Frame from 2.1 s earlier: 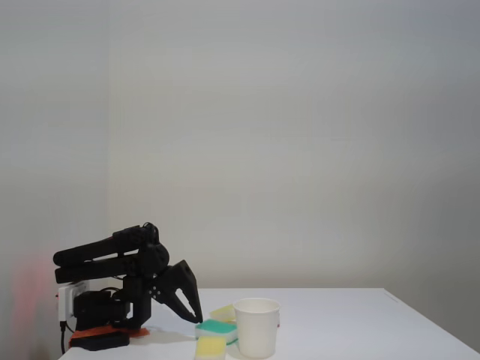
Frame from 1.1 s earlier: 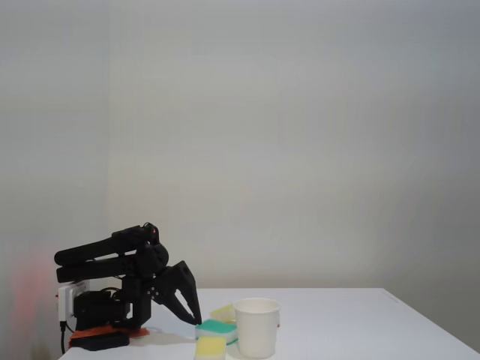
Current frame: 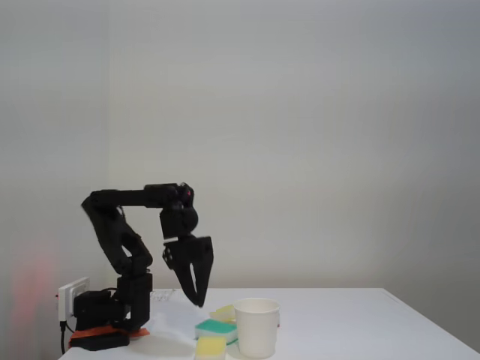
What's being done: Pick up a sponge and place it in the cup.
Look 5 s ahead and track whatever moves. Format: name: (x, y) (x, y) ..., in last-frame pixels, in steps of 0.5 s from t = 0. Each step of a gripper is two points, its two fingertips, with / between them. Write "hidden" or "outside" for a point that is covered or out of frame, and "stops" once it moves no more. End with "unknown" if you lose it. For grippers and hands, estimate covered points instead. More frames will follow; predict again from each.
yellow and white sponge: (210, 350) (210, 350) (210, 350) (210, 350) (213, 349) (218, 345) (206, 325) (219, 276) (231, 275) (242, 287) (253, 299)
black gripper: (198, 305)/(202, 307) (199, 326)/(219, 326) (184, 332)/(227, 338) (189, 346)/(231, 352) (195, 357)/(224, 358) (203, 348)/(221, 355) (191, 324)/(206, 332) (204, 273)/(221, 281) (215, 274)/(236, 280) (225, 289)/(249, 293) (228, 300)/(259, 302)

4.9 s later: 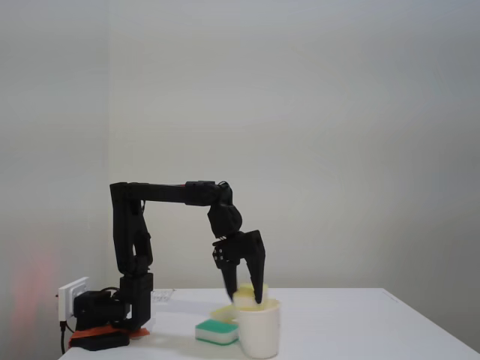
yellow and white sponge: (251, 297) (259, 303) stops
black gripper: (233, 301)/(259, 303) (218, 293)/(259, 293) (229, 280)/(250, 277) (220, 276)/(224, 275) (208, 299)/(213, 299) (197, 322)/(202, 322) stops

